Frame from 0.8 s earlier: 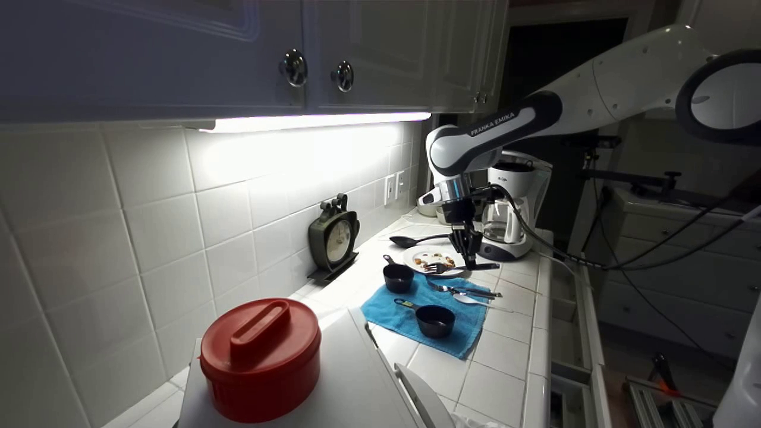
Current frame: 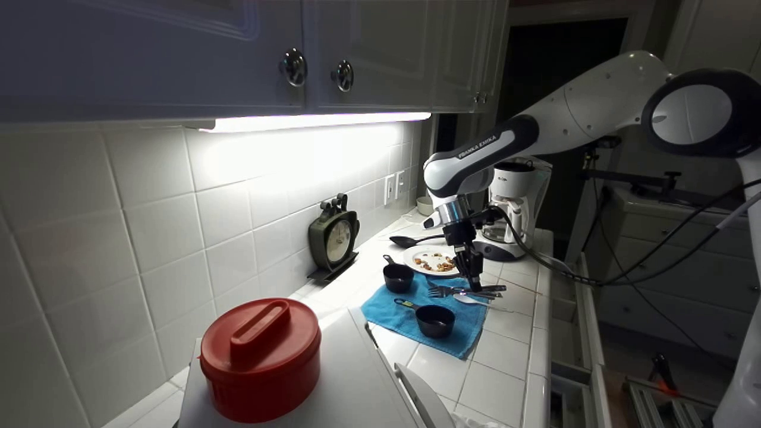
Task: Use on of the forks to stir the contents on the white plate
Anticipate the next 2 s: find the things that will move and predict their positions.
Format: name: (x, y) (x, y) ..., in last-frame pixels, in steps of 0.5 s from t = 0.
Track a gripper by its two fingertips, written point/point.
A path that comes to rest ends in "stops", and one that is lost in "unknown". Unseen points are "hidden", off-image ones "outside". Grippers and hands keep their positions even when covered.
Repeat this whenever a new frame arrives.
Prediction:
metal fork: (467, 290) (470, 293) (480, 311) stops
gripper: (478, 291)/(479, 291) (481, 294)/(482, 294) (478, 294)/(484, 294) (461, 273)/(473, 278) (450, 247)/(455, 257)

